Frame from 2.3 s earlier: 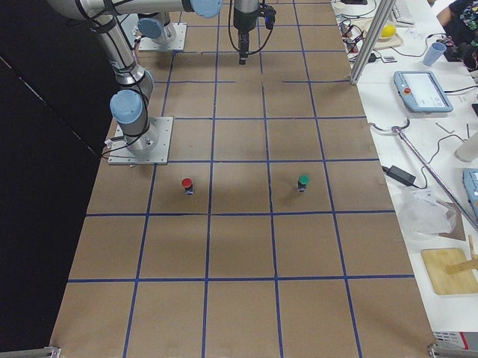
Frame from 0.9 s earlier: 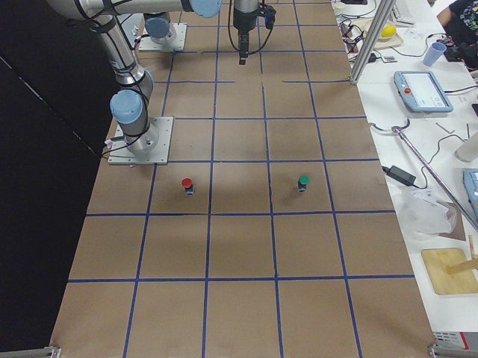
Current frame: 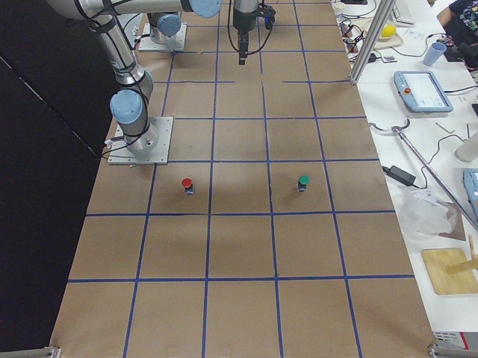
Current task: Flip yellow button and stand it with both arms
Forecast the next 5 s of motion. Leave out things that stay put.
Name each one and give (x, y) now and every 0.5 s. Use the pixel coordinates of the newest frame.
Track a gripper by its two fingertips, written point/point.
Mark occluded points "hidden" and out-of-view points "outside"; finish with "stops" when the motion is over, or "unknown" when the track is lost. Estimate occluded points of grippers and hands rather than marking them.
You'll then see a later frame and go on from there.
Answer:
robot's left gripper: (248, 3)/(253, 10) (245, 9)/(250, 16) (245, 12)/(249, 17) (248, 13)/(250, 16) (254, 19)/(256, 20) (258, 30)/(261, 30) (261, 37)/(266, 36) (261, 37)/(268, 35) (261, 30)/(268, 29) (262, 22)/(269, 21) (262, 19)/(269, 19)
robot's right gripper: (241, 50)/(242, 65) (242, 50)/(242, 65) (241, 50)/(242, 65) (241, 50)/(242, 65) (241, 50)/(242, 65) (244, 51)/(243, 66) (252, 55)/(242, 70) (266, 50)/(248, 62) (276, 42)/(255, 50) (278, 32)/(257, 38) (278, 28)/(256, 33)

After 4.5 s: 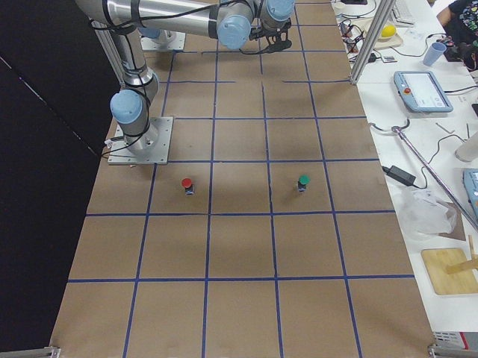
robot's left gripper: (262, 22)/(269, 21) (261, 20)/(269, 20) (264, 15)/(271, 15) (264, 13)/(272, 13) (264, 11)/(272, 11) (264, 11)/(272, 10) (264, 11)/(272, 10) (264, 11)/(272, 11) (264, 11)/(272, 11) (260, 11)/(277, 11) (259, 10)/(279, 8)
robot's right gripper: (278, 32)/(257, 39) (278, 28)/(256, 33) (276, 28)/(256, 33) (278, 23)/(257, 28) (278, 20)/(259, 25) (279, 19)/(259, 24) (278, 20)/(260, 23) (274, 20)/(264, 22) stops

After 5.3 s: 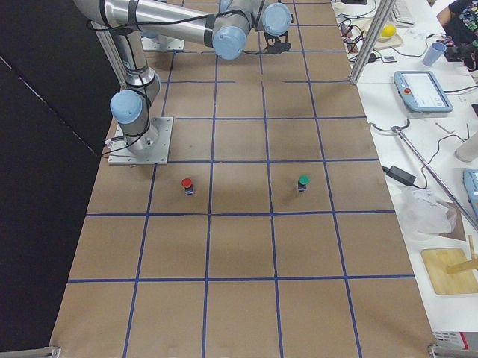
yellow push button: hidden hidden hidden (271, 113) (269, 125) (264, 147) (260, 169) (258, 179) (257, 182) stops
robot's left gripper: (259, 9)/(279, 6) (263, 11)/(283, 5) (266, 21)/(286, 13) (265, 30)/(284, 21) (257, 32)/(273, 29) (238, 6)/(247, 9) outside outside stops
robot's right gripper: (276, 24)/(268, 26) (277, 37)/(269, 40) (269, 65)/(263, 70) (270, 96)/(267, 101) (271, 127)/(267, 132) (269, 153)/(263, 157) (265, 171)/(258, 174) (256, 179)/(250, 181) (255, 180)/(248, 182) (258, 184)/(251, 186) (259, 184)/(251, 186)

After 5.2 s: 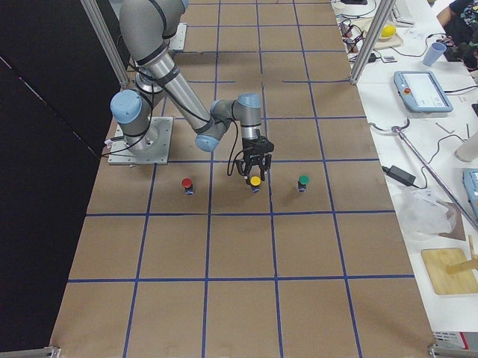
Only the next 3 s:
robot's right gripper: (262, 182)/(249, 186) (267, 173)/(248, 178) (274, 145)/(256, 153) (276, 104)/(262, 114) (270, 70)/(262, 85) (251, 54)/(249, 69) (246, 52)/(245, 67)

